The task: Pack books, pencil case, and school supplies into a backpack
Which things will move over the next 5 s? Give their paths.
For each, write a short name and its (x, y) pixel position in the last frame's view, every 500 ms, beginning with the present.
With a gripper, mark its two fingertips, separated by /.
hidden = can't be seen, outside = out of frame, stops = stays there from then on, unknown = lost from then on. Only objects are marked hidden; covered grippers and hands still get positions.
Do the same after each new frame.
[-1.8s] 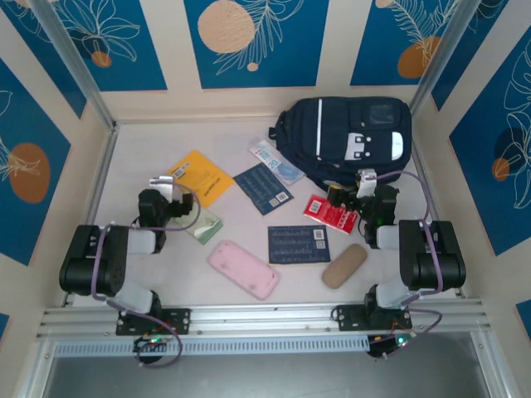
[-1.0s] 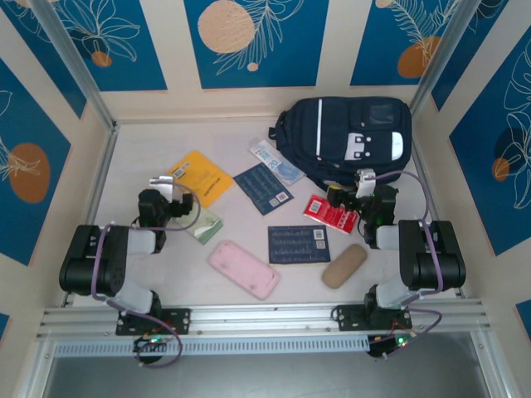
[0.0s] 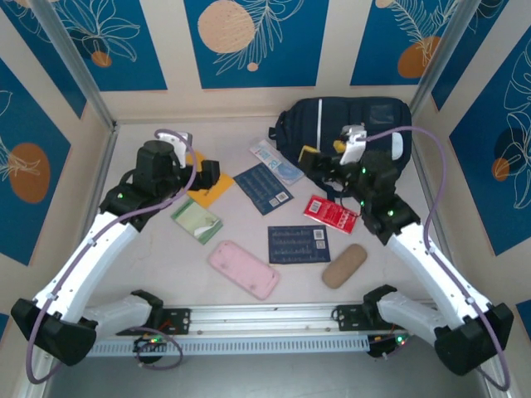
navy blue backpack: (344, 142) (344, 142) (344, 142) (347, 142) (350, 143) (343, 157) (335, 174) (324, 181) (312, 185) stops
robot's left gripper: (182, 161)/(214, 161) (189, 181)/(218, 179) (190, 179)/(219, 177) (195, 180)/(222, 178) (195, 180)/(222, 178) (197, 182)/(224, 180) (212, 189)/(237, 190) (228, 197)/(252, 200) (224, 198)/(249, 200) (225, 203)/(249, 206) (232, 207)/(255, 211)
robot's right gripper: (313, 142)/(344, 142) (304, 134)/(320, 137) (293, 126)/(304, 128) (299, 137)/(299, 137) (309, 129)/(309, 130) (334, 122)/(335, 122) (309, 174)/(309, 174) (265, 173)/(267, 173) (285, 179)/(299, 182) (282, 193)/(293, 195) (286, 191)/(286, 191)

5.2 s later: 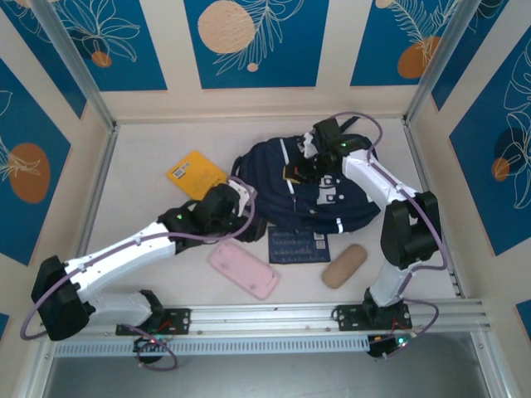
navy blue backpack: (309, 183) (307, 180) (306, 180) (306, 182) (305, 183) (306, 185) (307, 188) (307, 191) (309, 195) (314, 197) (321, 193)
robot's left gripper: (245, 214)/(265, 222) (266, 214)/(280, 226) (278, 223)/(291, 237) (284, 216)/(296, 229) (286, 218)/(286, 218) (279, 217)/(279, 217) (271, 218)/(271, 218) (256, 216)/(256, 216) (252, 216)/(252, 216) (265, 222)/(265, 222) (277, 216)/(277, 216)
robot's right gripper: (291, 175)/(291, 175) (295, 164)/(295, 164) (297, 159)/(297, 159) (297, 157)/(297, 157) (297, 160)/(297, 160) (299, 164)/(299, 164) (299, 171)/(299, 171) (299, 176)/(299, 176) (290, 179)/(305, 179) (325, 189)/(337, 197) (336, 224)/(348, 248)

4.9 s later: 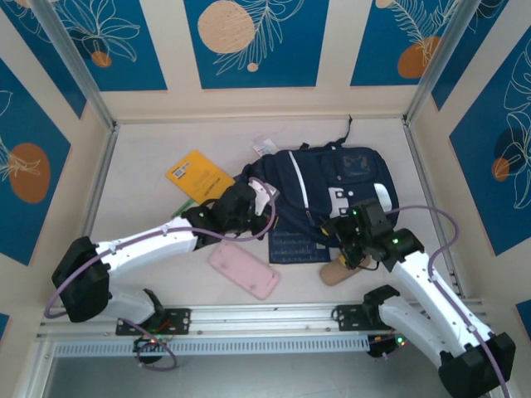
navy blue backpack: (320, 194) (322, 190) (325, 189) (327, 190) (328, 190) (330, 189) (332, 189) (335, 190) (335, 185) (334, 180) (335, 180)
robot's left gripper: (277, 215)/(277, 215) (285, 228)/(285, 228) (303, 238)/(303, 238) (305, 238)/(305, 238) (306, 240)/(306, 240) (301, 238)/(301, 238) (286, 225)/(286, 225) (269, 211)/(269, 211) (275, 217)/(275, 217) (303, 225)/(303, 225) (311, 224)/(311, 224)
robot's right gripper: (334, 227)/(347, 250) (355, 208)/(362, 224) (345, 212)/(352, 232) (322, 224)/(327, 243) (325, 224)/(326, 230) (331, 230)/(331, 230) (337, 232)/(337, 232) (340, 232)/(340, 232) (349, 221)/(349, 221) (358, 205)/(370, 216) (361, 209)/(369, 224)

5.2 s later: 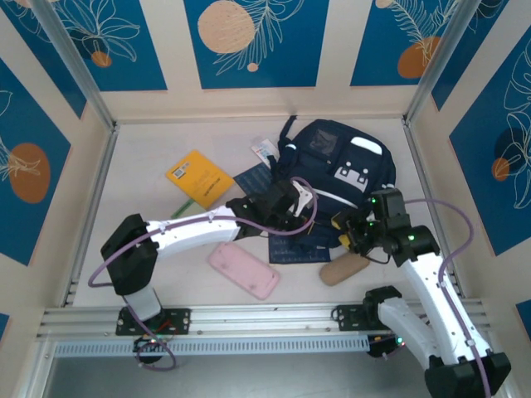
navy blue backpack: (335, 181) (335, 181) (335, 181) (336, 181) (336, 181) (337, 182) (337, 182) (338, 182) (341, 180) (342, 171) (307, 180)
robot's left gripper: (313, 224)/(313, 224) (314, 226)/(314, 226) (315, 228)/(315, 228) (316, 229)/(316, 229) (314, 228)/(314, 228) (316, 235)/(316, 235) (315, 237)/(316, 238) (307, 230)/(307, 230) (299, 218)/(299, 218) (294, 191)/(294, 191) (290, 210)/(290, 210)
robot's right gripper: (343, 220)/(349, 233) (331, 218)/(335, 235) (332, 216)/(336, 230) (336, 226)/(336, 226) (339, 225)/(340, 225) (337, 227)/(338, 227) (336, 227)/(337, 227) (340, 225)/(340, 225) (350, 221)/(350, 222) (351, 204)/(351, 205) (345, 206)/(346, 206)

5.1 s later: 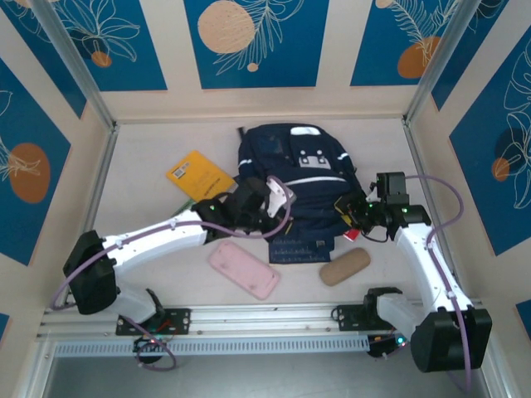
robot's left gripper: (291, 222)/(291, 222) (296, 236)/(296, 236) (296, 239)/(296, 239) (295, 240)/(295, 240) (283, 232)/(283, 232) (262, 209)/(262, 209) (258, 189)/(258, 189) (248, 181)/(258, 181) (250, 198)/(263, 189) (264, 210)/(277, 198) (275, 193)/(275, 193)
robot's right gripper: (346, 205)/(351, 213) (337, 216)/(344, 227) (317, 216)/(322, 230) (318, 226)/(318, 226) (326, 223)/(326, 223) (330, 220)/(330, 220) (324, 213)/(324, 213) (310, 207)/(310, 208) (302, 203)/(302, 203) (299, 202)/(299, 202) (294, 196)/(298, 203)

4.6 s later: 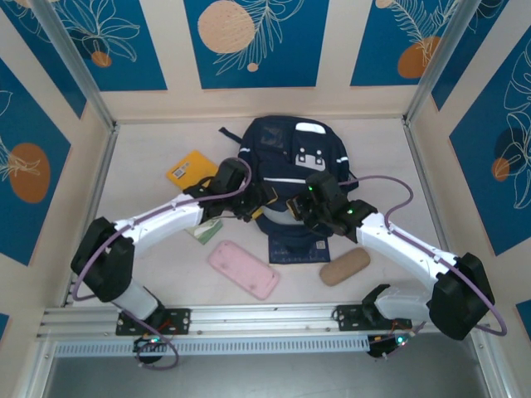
navy blue backpack: (295, 177) (296, 176) (296, 175) (296, 175) (302, 169) (319, 161) (336, 159) (335, 171) (330, 181) stops
robot's left gripper: (265, 209)/(276, 197) (274, 190)/(275, 190) (270, 185)/(270, 185) (268, 186)/(269, 186) (252, 168)/(265, 161) (229, 179)/(244, 175) (214, 190)/(230, 186) (203, 215)/(222, 208) (202, 254)/(227, 241) (211, 262)/(237, 245) (214, 265)/(237, 244)
robot's right gripper: (297, 200)/(297, 200) (293, 192)/(301, 200) (292, 207)/(306, 196) (301, 209)/(306, 202) (332, 155)/(332, 154) (372, 132)/(373, 132) (398, 113)/(399, 113) (350, 159)/(351, 159) (340, 180)/(341, 180) (343, 183)/(343, 183) (342, 185)/(343, 185)

